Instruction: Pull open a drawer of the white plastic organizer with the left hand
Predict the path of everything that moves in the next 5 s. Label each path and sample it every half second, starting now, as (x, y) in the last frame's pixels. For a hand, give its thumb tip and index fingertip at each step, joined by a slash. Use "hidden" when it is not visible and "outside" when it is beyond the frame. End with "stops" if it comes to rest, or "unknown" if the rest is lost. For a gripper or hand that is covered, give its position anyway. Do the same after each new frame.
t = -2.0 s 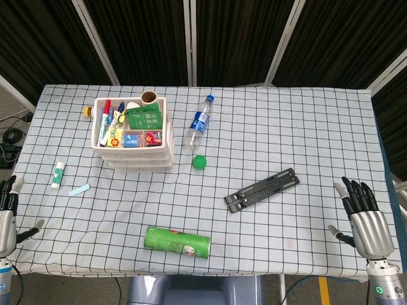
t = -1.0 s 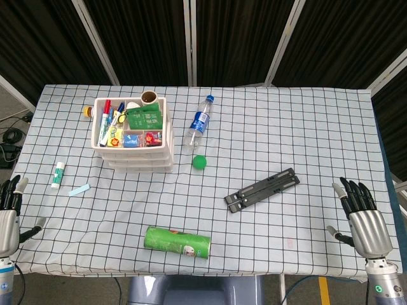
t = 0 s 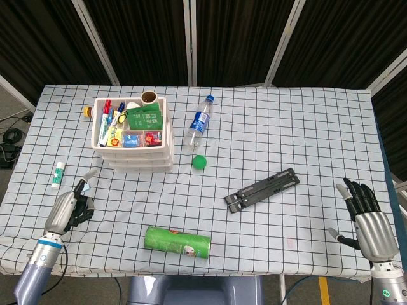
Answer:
left robot hand: (90, 199)/(96, 171) (114, 193)/(120, 169) (132, 187)/(139, 166) (141, 184)/(148, 164) (145, 182)/(151, 163) (148, 182)/(152, 163) (150, 184)/(155, 165) (149, 190)/(156, 173) (140, 198)/(151, 188) (125, 198)/(132, 181) (108, 190)/(116, 166)

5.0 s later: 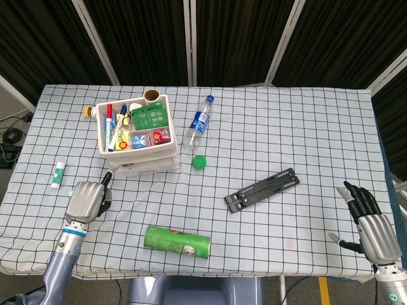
clear plastic drawer: (146, 154) (146, 154) (146, 154) (146, 161) (148, 172) (148, 179) stops
small blue packet: hidden hidden hidden (146, 163) (148, 172) (148, 178) stops
left robot hand: (108, 190)/(116, 166) (110, 183)/(118, 165) (112, 182)/(121, 167) (114, 187)/(123, 176) (114, 197)/(125, 189) (114, 204)/(125, 197) (113, 204)/(122, 199) (111, 201)/(118, 187) (113, 197)/(121, 173) (121, 191)/(135, 166) (129, 189)/(141, 173)

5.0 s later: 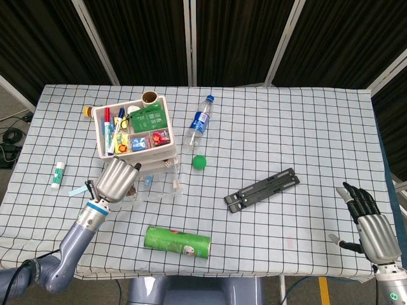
left robot hand: (129, 189)/(141, 173) (136, 188)/(148, 175) (141, 187)/(151, 175) (143, 186)/(152, 176) (144, 186)/(153, 176) (145, 185)/(153, 177) (145, 185)/(152, 178) stops
right robot hand: (329, 234)/(337, 188) (330, 234)/(338, 188) (331, 234)/(340, 187) (332, 233)/(342, 186) (334, 230)/(344, 184) (335, 228)/(345, 182) stops

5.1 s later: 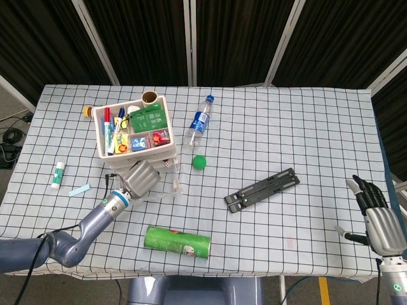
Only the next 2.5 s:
left robot hand: (146, 183)/(151, 179) (144, 185)/(149, 181) (117, 188)/(123, 182) (76, 190)/(81, 183) (80, 189)/(85, 181) (85, 194)/(86, 172)
right robot hand: (336, 227)/(347, 180) (334, 228)/(345, 182) (331, 230)/(340, 184) (327, 233)/(335, 187) stops

